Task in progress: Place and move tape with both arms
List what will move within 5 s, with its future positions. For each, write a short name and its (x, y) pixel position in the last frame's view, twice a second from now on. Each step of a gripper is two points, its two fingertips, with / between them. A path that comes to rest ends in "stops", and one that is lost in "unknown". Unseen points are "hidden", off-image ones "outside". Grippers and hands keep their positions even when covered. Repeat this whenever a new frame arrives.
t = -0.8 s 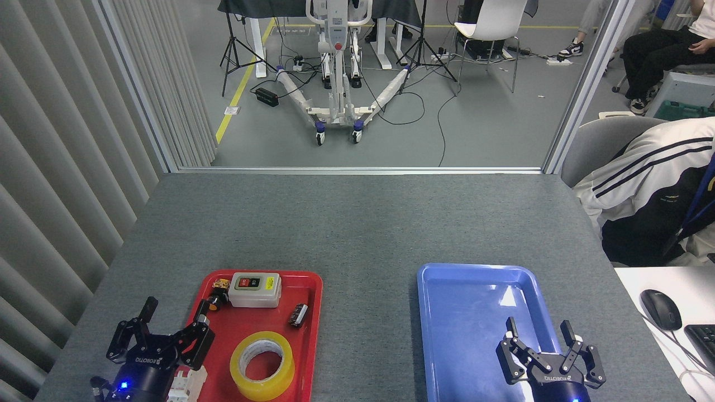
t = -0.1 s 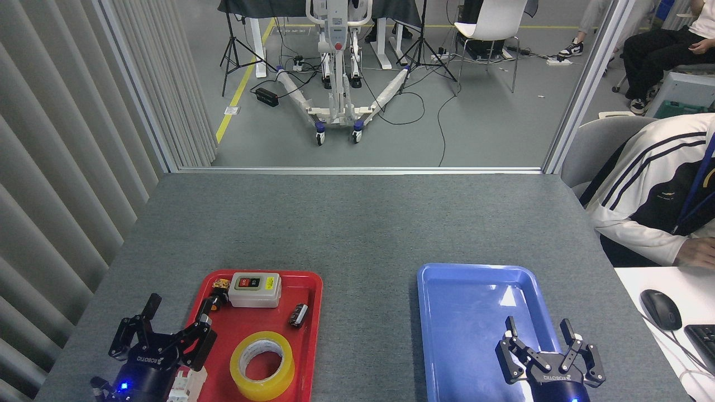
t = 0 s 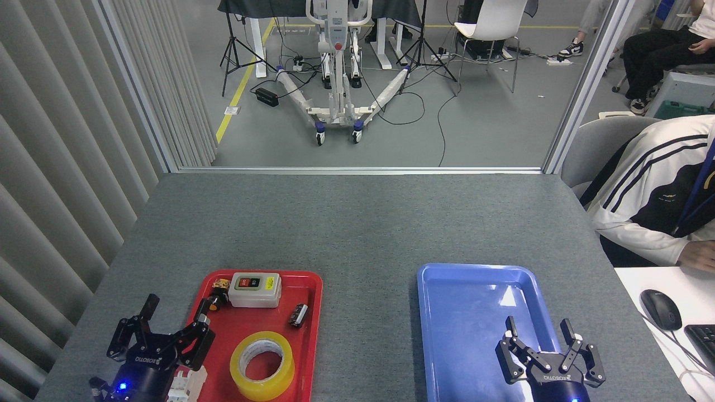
yellow tape roll: (263, 365) (263, 365) (263, 365) (263, 365) (263, 365) (289, 349) (348, 333) (389, 341) (390, 351) (395, 358) (405, 364)
robot's left gripper: (160, 292)/(207, 297) (162, 292)/(209, 298) (217, 318)/(255, 337) (220, 323)/(255, 342) (226, 343)/(246, 354) (261, 352)/(261, 352) (340, 318)/(340, 318) (383, 329)/(383, 329) (382, 342)/(382, 342) (386, 344)/(386, 344) (400, 354)/(400, 354)
robot's right gripper: (559, 320)/(509, 319) (561, 321)/(510, 320) (560, 321)/(509, 320) (560, 322)/(510, 320) (561, 321)/(510, 320) (561, 321)/(510, 320) (553, 320)/(503, 322) (508, 330)/(471, 363) (480, 341)/(446, 380) (451, 355)/(419, 399) (423, 364)/outside

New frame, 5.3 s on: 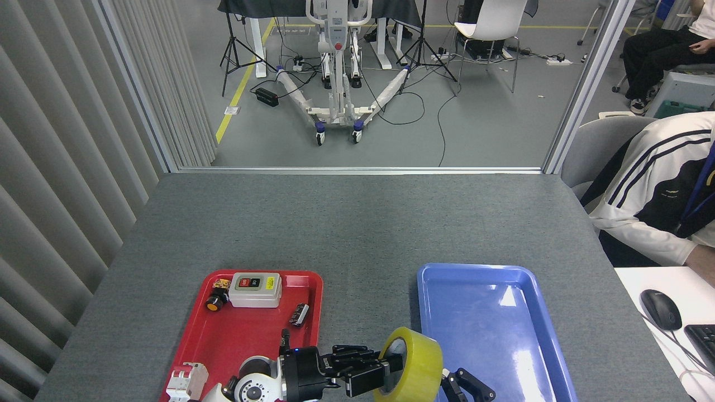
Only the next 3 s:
yellow tape roll: (408, 371) (419, 363) (437, 359) (489, 347) (517, 336) (507, 345) (489, 346)
robot's left gripper: (401, 358)/(401, 358) (386, 347)/(401, 367) (300, 290)/(313, 301) (240, 285)/(284, 293) (233, 283)/(278, 289) stops
robot's right gripper: (411, 371)/(395, 395) (402, 381)/(402, 381) (412, 376)/(412, 376) (465, 365)/(465, 365) (495, 346)/(489, 350) (525, 346)/(484, 363) (553, 307)/(507, 313)

